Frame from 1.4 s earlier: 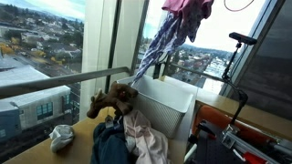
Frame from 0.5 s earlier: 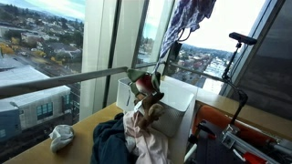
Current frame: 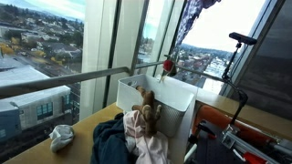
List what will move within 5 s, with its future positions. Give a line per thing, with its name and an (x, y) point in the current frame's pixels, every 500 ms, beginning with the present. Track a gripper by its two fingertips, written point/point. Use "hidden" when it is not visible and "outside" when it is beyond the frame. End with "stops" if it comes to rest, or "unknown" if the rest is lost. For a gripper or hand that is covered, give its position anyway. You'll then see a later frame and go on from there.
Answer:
bright pink garment: hidden hidden hidden hidden (171, 10) (172, 27) (170, 54) (158, 95) stops
purple patterned garment: (192, 9) (185, 13) (178, 17) (169, 24) (162, 41) (166, 58) (164, 76) (154, 94) stops
red and green plush toy: (169, 67) (163, 75) (156, 82) (153, 91) (154, 100) (154, 101) (154, 101) hidden hidden hidden hidden
gripper: outside outside outside outside (176, 2)/(175, 1) (179, 21)/(178, 20) (178, 40)/(176, 39) (181, 46)/(176, 44) (172, 43)/(165, 39) (154, 74)/(144, 79) (154, 102)/(143, 116)

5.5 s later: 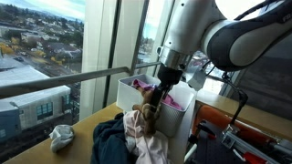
brown plush moose: (148, 110) (148, 110) (148, 110) (145, 111) (141, 88) (157, 50) (164, 61) (163, 84) (163, 92) hidden hidden
gripper: (162, 99)/(153, 110) (159, 116)/(149, 129) (158, 121)/(148, 134) (151, 128)/(147, 133) (145, 98)/(143, 99) (159, 55)/(157, 54) (166, 65)/(164, 65) (170, 70)/(162, 71) (164, 69)/(150, 71) (154, 98)/(139, 107) (149, 135)/(134, 154)

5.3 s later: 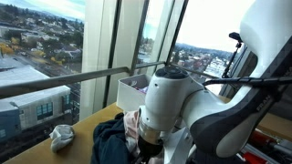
pale pink garment: (147, 140) (146, 141) (145, 134) (145, 124) (150, 92) (159, 72) (168, 73) (170, 86) (171, 94) (173, 97) (173, 97)
white towel: (136, 143) (136, 143) (135, 137) (135, 129) stops
gripper: (149, 157)/outside outside (138, 158)/(136, 161) (140, 114)/(140, 114) (147, 76)/(147, 76) (164, 55)/(164, 55) (172, 59)/(172, 59) (173, 78)/(168, 79) (178, 79)/(167, 82) (175, 78)/(162, 82) (162, 92)/(146, 101)

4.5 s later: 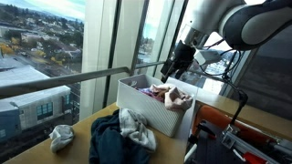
dark teal garment: (114, 143) (114, 143) (114, 143) (114, 143) (116, 144) (115, 138) (113, 132) (112, 83) (130, 44) (145, 39) (158, 52)
white towel: (137, 130) (137, 130) (137, 130) (137, 130) (137, 132) (138, 135) (138, 138) (129, 109) (140, 68) (153, 63) (167, 70)
gripper: (176, 78)/(163, 82) (163, 91)/(147, 99) (145, 111)/(129, 124) (135, 133)/(119, 151) (141, 147)/outside (136, 151)/(129, 160) (127, 127)/(124, 129) (130, 62)/(127, 63) (148, 28)/(146, 28) (159, 21)/(157, 21) (169, 37)/(168, 36)

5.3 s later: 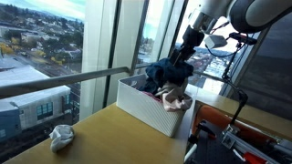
dark teal garment: (165, 76) (169, 87) (170, 91) (168, 92) (164, 93) (159, 94) (156, 95) stops
white towel: (174, 85) hidden hidden hidden (181, 96) (178, 99) (176, 100) (175, 101) stops
gripper: (176, 67)/(175, 67) (185, 90)/(181, 92) (188, 85)/(179, 91) (182, 88)/(174, 92) (172, 98)/(170, 99) (174, 107)/(172, 108) (170, 116)/(165, 120) (184, 88)/(179, 93) (182, 78)/(180, 86) (155, 61)/(149, 68) (120, 56)/(104, 62)

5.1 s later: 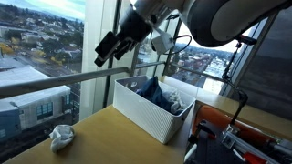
small white sock: (62, 138) (62, 138) (62, 138) (61, 138) (61, 141) (61, 133) (79, 85) (103, 51) (124, 46) (134, 52) (138, 58)
gripper: (116, 58)/(99, 64) (89, 78)/(66, 88) (80, 99)/(57, 112) (75, 115)/(52, 131) (72, 135)/(51, 151) (70, 127)/(63, 132) (78, 85)/(76, 86) (108, 50)/(106, 50) (127, 48)/(126, 48) (137, 54)/(136, 55) (141, 59)/(141, 59)

